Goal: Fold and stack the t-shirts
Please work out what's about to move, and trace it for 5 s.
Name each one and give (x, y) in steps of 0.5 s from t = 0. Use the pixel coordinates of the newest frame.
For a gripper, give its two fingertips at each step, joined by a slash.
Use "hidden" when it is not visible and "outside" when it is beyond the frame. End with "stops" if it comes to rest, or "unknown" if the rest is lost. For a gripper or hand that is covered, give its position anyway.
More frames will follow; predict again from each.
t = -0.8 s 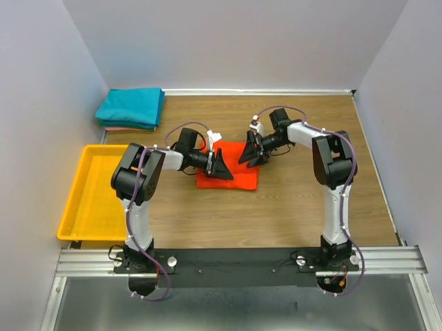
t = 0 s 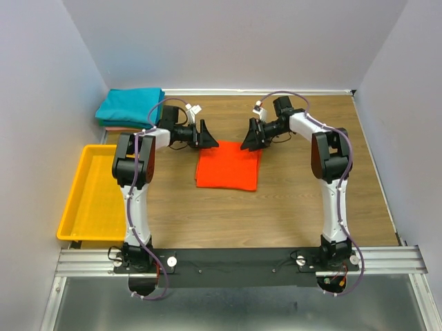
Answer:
folded orange t-shirt: (228, 165) (241, 155) (243, 153) (243, 153) (243, 153) (243, 153) (242, 152) (240, 154) (239, 155) (236, 153) (220, 139)
robot's left gripper: (211, 146)/(219, 145) (199, 127)/(210, 130) (163, 89)/(180, 97) (160, 108)/(177, 114) (158, 116)/(176, 118) (170, 138)/(185, 134) (197, 151)/(209, 143) (212, 155)/(222, 145) (215, 146)/(220, 140) (220, 142)/(220, 142) (208, 124)/(208, 124)
robot's right gripper: (241, 148)/(249, 150) (251, 136)/(260, 135) (217, 152)/(224, 141) (215, 178)/(218, 172) (218, 175)/(218, 175) (218, 169)/(218, 169) (218, 163)/(218, 163) (214, 158)/(214, 158) (213, 159)/(213, 159) (211, 157)/(211, 157) (225, 146)/(239, 133)

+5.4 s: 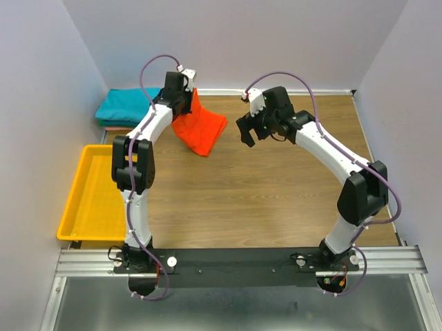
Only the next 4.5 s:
folded orange t-shirt: (198, 125) (179, 111) (171, 104) (167, 99) (163, 95) (157, 95) (145, 93) (144, 97) (139, 98) (137, 101)
robot's left gripper: (187, 107)/(187, 107) (169, 85)/(169, 85) (164, 81)/(164, 81) (161, 75)/(161, 75) (158, 69)/(158, 69) (147, 69)/(147, 69) (128, 68)/(128, 68) (125, 75)/(125, 75) (113, 77)/(113, 77) (93, 67)/(115, 75)

